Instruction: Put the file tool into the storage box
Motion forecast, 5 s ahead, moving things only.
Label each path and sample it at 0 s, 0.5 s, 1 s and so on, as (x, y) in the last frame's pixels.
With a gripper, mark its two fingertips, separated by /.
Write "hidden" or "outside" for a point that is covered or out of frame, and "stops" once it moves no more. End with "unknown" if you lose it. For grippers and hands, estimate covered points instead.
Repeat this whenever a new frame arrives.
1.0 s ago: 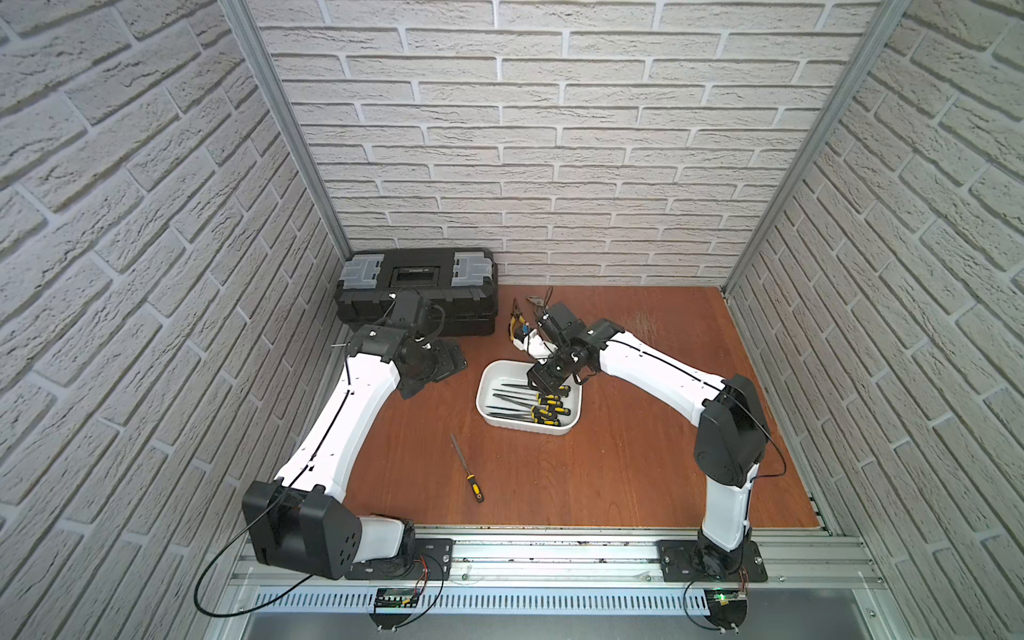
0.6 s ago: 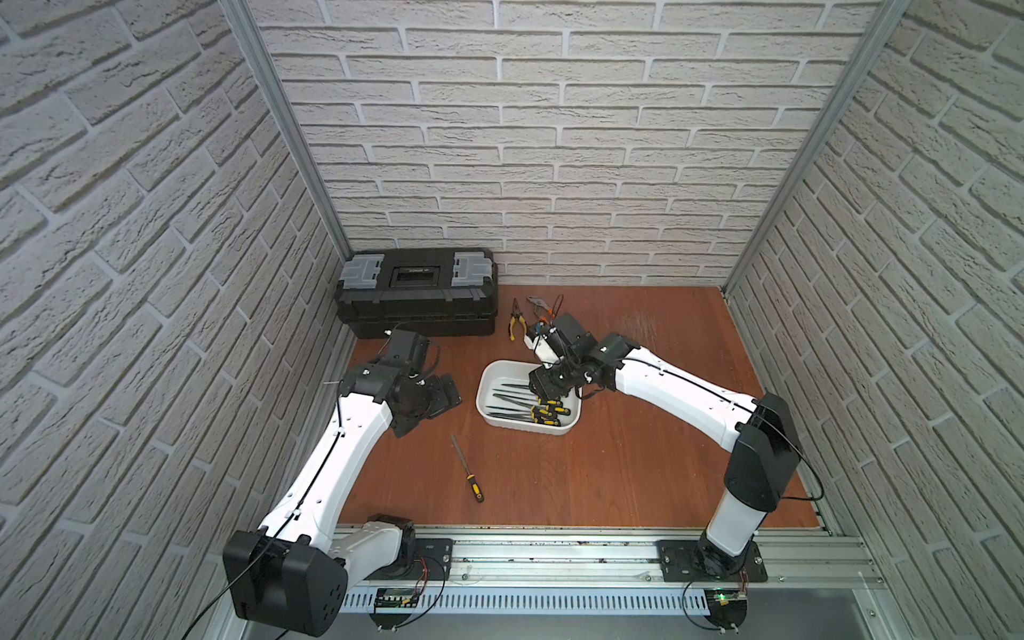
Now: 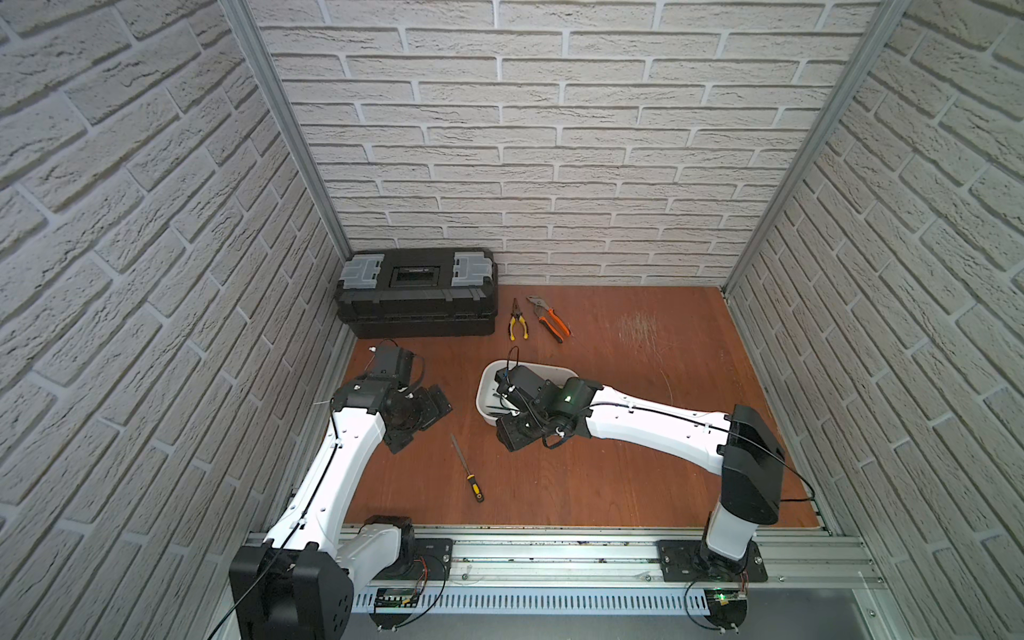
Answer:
file with yellow-black handle: (467, 469) (467, 469) (467, 469) hidden hidden hidden (488, 419) (516, 390) (534, 377) stops
robot's left gripper: (413, 437)/(448, 410) (395, 440)/(426, 407) (392, 439)/(421, 406) (393, 440)/(422, 407) (395, 433)/(428, 403) (396, 401)/(431, 374) (393, 381)/(429, 354) (425, 359)/(460, 336) (456, 359)/(490, 340) stops
robot's right gripper: (499, 437)/(518, 427) (478, 458)/(498, 447) (471, 486)/(492, 471) (472, 492)/(490, 478) (481, 486)/(487, 480) (487, 469)/(492, 463) (506, 439)/(510, 433) (537, 405)/(540, 400) (551, 393)/(554, 388) (556, 388)/(558, 382) (555, 388)/(561, 375)

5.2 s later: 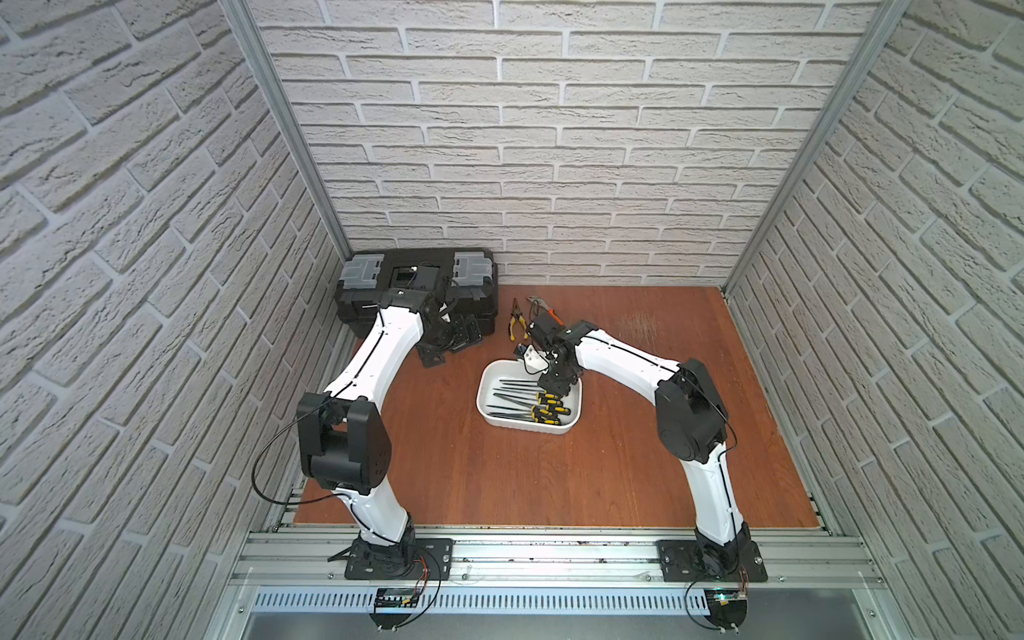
robot's left gripper: (446, 360)/(481, 342) (424, 360)/(464, 345) (421, 371)/(461, 355) (423, 372)/(463, 357) (421, 372)/(461, 358) (413, 361)/(454, 357) (394, 370)/(433, 370) (374, 362)/(415, 358) (384, 383)/(422, 380) (391, 371)/(428, 371) (391, 371)/(429, 371)
robot's right gripper: (552, 390)/(562, 373) (545, 372)/(560, 358) (541, 409)/(554, 397) (542, 418)/(555, 406) (547, 409)/(564, 393) (576, 370)/(615, 355) (650, 384)/(692, 381) (659, 378)/(701, 380) (655, 371)/(695, 372) stops

